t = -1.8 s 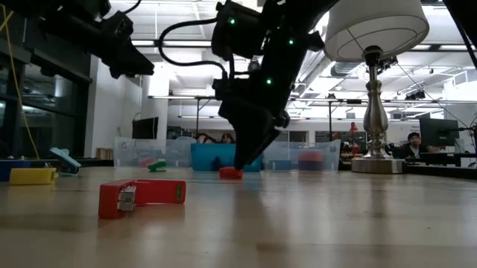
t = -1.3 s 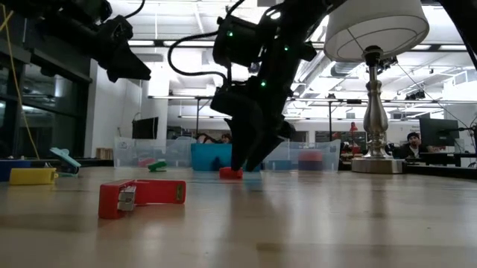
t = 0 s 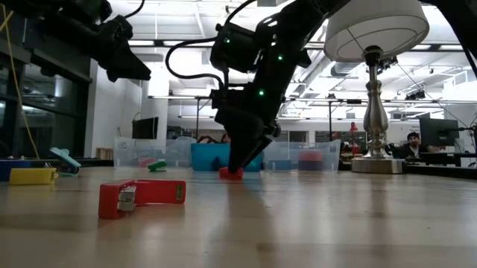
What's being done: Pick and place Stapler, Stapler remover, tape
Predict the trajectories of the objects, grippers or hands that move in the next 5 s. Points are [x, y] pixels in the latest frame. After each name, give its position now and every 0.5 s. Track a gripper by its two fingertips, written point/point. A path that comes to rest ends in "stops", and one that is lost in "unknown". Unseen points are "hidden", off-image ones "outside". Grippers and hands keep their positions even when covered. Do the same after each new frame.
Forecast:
small red stapler: [231, 173] [231, 173] [230, 173] [228, 173] [214, 129] [202, 66] [195, 9] [194, 4] [193, 4] [194, 8] [193, 8]
robot's left gripper: [150, 78]/[150, 73] [150, 78]/[150, 73] [150, 78]/[150, 73] [150, 78]/[150, 74] [152, 70]/[150, 64] [159, 24]/[151, 17] [176, 4]/outside [190, 4]/outside [197, 5]/outside [201, 3]/outside [199, 2]/outside
robot's right gripper: [232, 172]/[239, 169] [236, 179]/[243, 177] [234, 180]/[240, 179] [234, 180]/[237, 180] [223, 146]/[225, 147] [202, 57]/[204, 59] [198, 16]/[200, 19] [199, 11]/[200, 14] [195, 8]/[196, 11] [196, 15]/[198, 17] [196, 15]/[198, 18]

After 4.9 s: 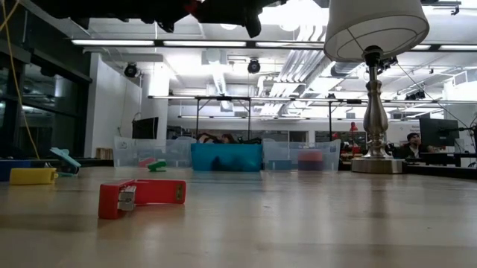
small red stapler: [194, 8] [192, 5] [192, 4] [192, 6] [182, 37] [168, 89] [151, 130] [145, 145] [137, 153] [129, 160] [124, 164]
robot's left gripper: [199, 2]/outside [199, 2]/outside outside [197, 3]/outside [198, 14]/[197, 11] [173, 89]/[175, 89] [155, 129]/[157, 129] [148, 144]/[151, 144] [147, 144]/[154, 144] [159, 120]/[161, 118] [118, 104]/[116, 99]
robot's right gripper: [197, 15]/[198, 18] [194, 8]/[195, 11] [194, 10]/[196, 13] [194, 11]/[196, 14] [199, 14]/[207, 27] [226, 58]/[235, 68] [230, 65]/[239, 74] [235, 70]/[244, 79] stops

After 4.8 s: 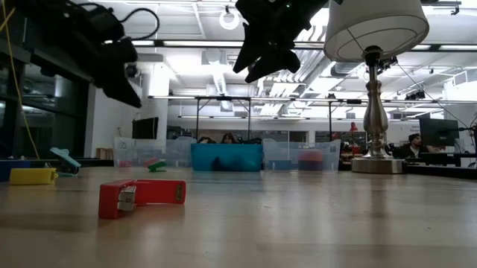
robot's left gripper: [140, 106]/[139, 101] [92, 106]/[88, 97] [76, 97]/[62, 85] [51, 87]/[27, 70] outside outside outside outside [65, 105]/[63, 103] [147, 1]/outside outside
robot's right gripper: [235, 72]/[246, 81] [236, 72]/[247, 81] [236, 72]/[247, 81] [244, 87]/[255, 95] [248, 79]/[257, 90] [254, 67]/[259, 80] [260, 64]/[263, 78] [261, 65]/[265, 78] [250, 46]/[253, 65] outside outside

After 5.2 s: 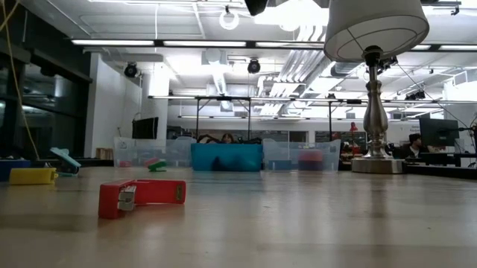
yellow tape roll: hidden hidden [218, 21] [245, 63] [277, 109] [279, 125] [282, 138] [282, 144] [279, 148] [278, 155] [278, 155]
robot's left gripper: outside outside outside [176, 9]/[183, 14] [156, 33]/[160, 37] [151, 50]/[152, 54] [138, 62]/[136, 67] [132, 67]/[128, 71] [128, 69]/[124, 74] [127, 68]/[122, 73] [108, 75]/[102, 79]
robot's right gripper: outside outside outside [233, 68]/[235, 70] [264, 107]/[266, 108] [272, 127]/[275, 128] [273, 143]/[275, 144] [267, 143]/[272, 145] [267, 145]/[272, 147] [263, 142]/[277, 148] [258, 114]/[272, 122]

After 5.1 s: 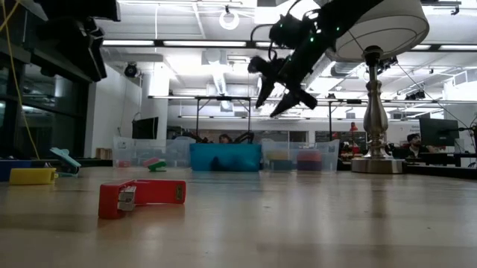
dark blue tape roll: [9, 170] [9, 170] [9, 170] [9, 170] [9, 170] [9, 170] [33, 146] [52, 127] hidden hidden hidden
robot's left gripper: [106, 77]/[100, 80] [84, 98]/[77, 98] [51, 115]/[35, 110] [19, 118]/outside [9, 147]/outside outside outside [74, 111]/[71, 111] outside outside outside
robot's right gripper: [256, 109]/[269, 117] [260, 81]/[272, 90] [273, 63]/[283, 72] [276, 50]/[283, 59] [275, 41]/[282, 53] [277, 34]/[284, 48] [278, 33]/[284, 47] [277, 33]/[282, 46] [267, 23]/[272, 36] outside outside

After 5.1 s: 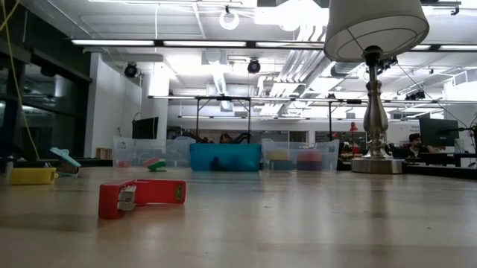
dark blue tape roll: hidden hidden hidden hidden hidden hidden hidden hidden [280, 32] [267, 69] [262, 86]
robot's left gripper: outside outside outside outside outside outside outside outside outside [165, 3]/[160, 5] outside
robot's right gripper: outside outside outside outside outside outside outside outside [288, 36]/[289, 37] [268, 76]/[270, 77] [270, 98]/[272, 99]

